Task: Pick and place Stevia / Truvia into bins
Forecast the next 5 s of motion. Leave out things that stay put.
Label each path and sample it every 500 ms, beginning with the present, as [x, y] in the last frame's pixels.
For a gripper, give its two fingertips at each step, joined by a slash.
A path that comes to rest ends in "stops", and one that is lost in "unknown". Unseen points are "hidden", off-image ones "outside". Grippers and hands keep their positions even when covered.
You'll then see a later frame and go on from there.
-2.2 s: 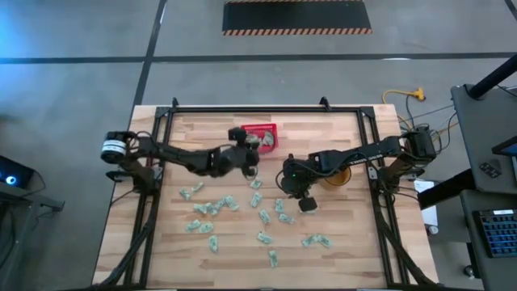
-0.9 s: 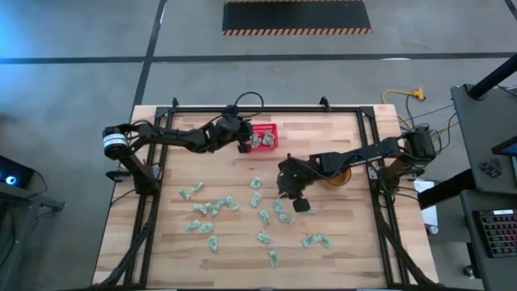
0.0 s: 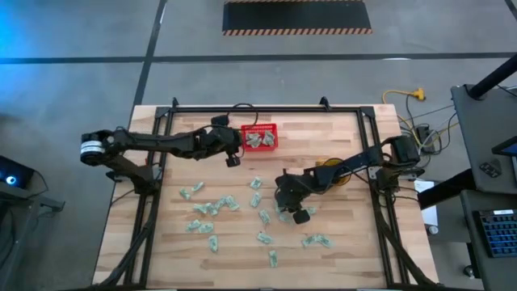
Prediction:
green sweetener packet: [279, 205] [279, 205] hidden hidden [265, 143] [263, 129] [265, 132] [268, 139] stops
robot's left gripper: [239, 133]/[241, 139] [237, 136]/[238, 141] [236, 138]/[238, 143] [223, 149]/[224, 154] [222, 151]/[224, 156] [223, 151]/[225, 156] [225, 150]/[227, 155] [223, 169]/[224, 174] [232, 183]/[232, 188] [234, 195]/[233, 200] [231, 197]/[231, 202]
robot's right gripper: [281, 211]/[279, 207] [282, 208]/[280, 205] [279, 202]/[279, 202] [271, 174]/[271, 174] [265, 145]/[265, 145] [262, 128]/[262, 128] [262, 132]/[262, 128] [267, 143]/[268, 138] [276, 172]/[275, 167] [282, 190]/[280, 185] [283, 195]/[282, 192]

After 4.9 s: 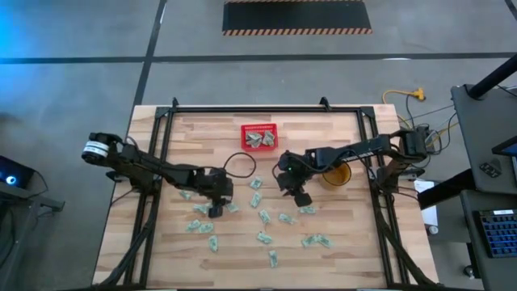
green sweetener packet: [231, 203] [231, 203] [234, 198] [242, 170] [248, 138] [253, 130] stops
robot's left gripper: [232, 197]/[232, 202] [231, 199]/[231, 202] [233, 197]/[233, 197] [239, 157]/[239, 157] [246, 132]/[246, 132] [250, 124]/[250, 124] [252, 123]/[252, 124] [248, 124]/[250, 130] [236, 130]/[238, 137] [227, 133]/[229, 140] [227, 133]/[229, 140]
robot's right gripper: [283, 196]/[282, 192] [283, 195]/[282, 192] [283, 195]/[282, 192] [285, 196]/[284, 193] [279, 195]/[278, 192] [277, 194]/[276, 192] [277, 194]/[276, 192] [283, 205]/[282, 202] [286, 217]/[285, 214] stops

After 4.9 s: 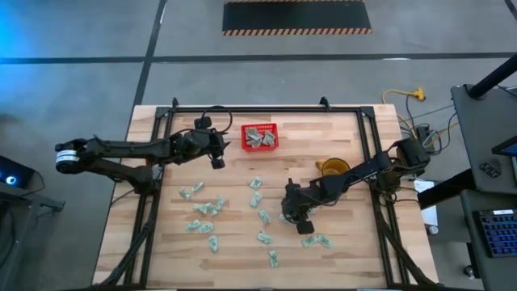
green sweetener packet: [287, 218] [287, 218] [288, 218] [279, 187] [270, 156] [268, 134] [266, 132] [264, 135] stops
robot's left gripper: [227, 133]/[229, 140] [227, 133]/[229, 140] [227, 133]/[229, 140] [227, 133]/[230, 140] [229, 145]/[232, 151] [231, 151]/[233, 158] [231, 151]/[233, 158] [231, 152]/[233, 159] [229, 168]/[229, 175] [223, 185]/[223, 191] [221, 189]/[222, 196]
robot's right gripper: [288, 219]/[287, 216] [288, 220]/[287, 216] [287, 217]/[287, 217] [281, 202]/[281, 202] [267, 159]/[267, 159] [268, 132]/[268, 132] [267, 128]/[267, 128] [264, 132]/[264, 132] [266, 144]/[266, 138] [285, 180]/[283, 175] [288, 189]/[287, 186]

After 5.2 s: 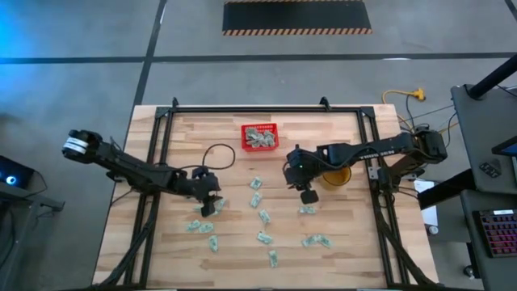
green sweetener packet: [221, 203] [221, 203] [223, 200] [232, 181] [247, 147] [251, 141] [255, 135] stops
robot's left gripper: [221, 191]/[223, 197] [222, 198]/[223, 204] [223, 201]/[223, 201] [241, 175]/[241, 175] [246, 141]/[246, 142] [254, 129]/[254, 129] [255, 127]/[256, 131] [246, 133]/[248, 140] [240, 141]/[241, 149] [236, 142]/[237, 150] [236, 142]/[237, 150]
robot's right gripper: [289, 188]/[288, 186] [290, 189]/[290, 186] [290, 189]/[289, 186] [286, 189]/[285, 186] [282, 188]/[281, 185] [283, 189]/[282, 186] [283, 189]/[282, 186] [291, 201]/[290, 198] [300, 212]/[300, 209] [302, 208]/[302, 205] [306, 207]/[306, 204]

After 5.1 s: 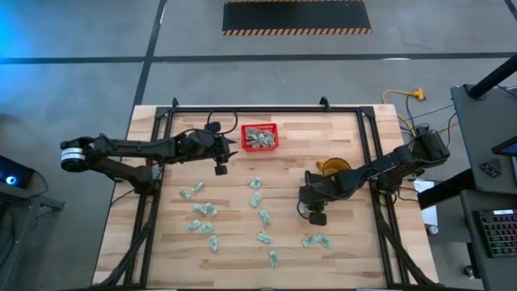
green sweetener packet: [308, 210] [308, 210] [308, 210] [306, 210] hidden hidden [268, 154] [267, 131] [261, 131] [261, 137] [262, 136]
robot's left gripper: [236, 142]/[237, 150] [236, 142]/[237, 150] [236, 142]/[237, 150] [236, 142]/[237, 150] [236, 142]/[237, 150] [236, 142]/[237, 150] [230, 149]/[233, 156] [229, 156]/[231, 163] [227, 157]/[229, 164] [226, 164]/[228, 171] [211, 173]/[214, 180]
robot's right gripper: [306, 207]/[306, 204] [305, 208]/[305, 204] [303, 208]/[303, 203] [303, 208]/[303, 203] [298, 206]/[298, 206] [276, 189]/[276, 189] [266, 150]/[266, 150] [268, 127]/[268, 127] [260, 129]/[260, 129] [259, 136]/[261, 129] [275, 158]/[274, 151]

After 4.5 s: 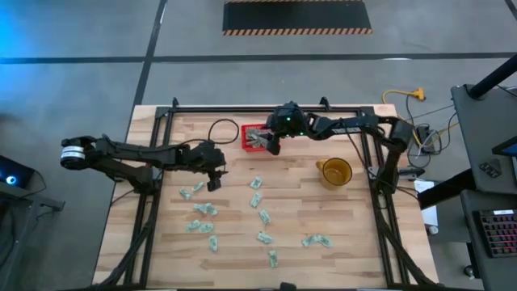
green sweetener packet: [197, 187] [197, 187] [197, 187] hidden hidden hidden hidden hidden hidden [245, 152] [253, 136]
robot's left gripper: [226, 164]/[228, 171] [211, 173]/[214, 180] [205, 174]/[209, 180] [203, 174]/[207, 180] [202, 178]/[206, 184] [202, 181]/[205, 187] [199, 182]/[202, 188] [201, 184]/[202, 186] [226, 175]/[226, 175] [244, 152]/[244, 152] [251, 132]/[252, 132]
robot's right gripper: [259, 136]/[261, 129] [275, 158]/[274, 151] [294, 181]/[292, 174] [296, 180]/[294, 174] [296, 180]/[295, 174] [297, 181]/[296, 176] [297, 181]/[296, 176] [297, 180]/[296, 177] [297, 180]/[296, 177] [298, 181]/[297, 178] [296, 177]/[295, 174]

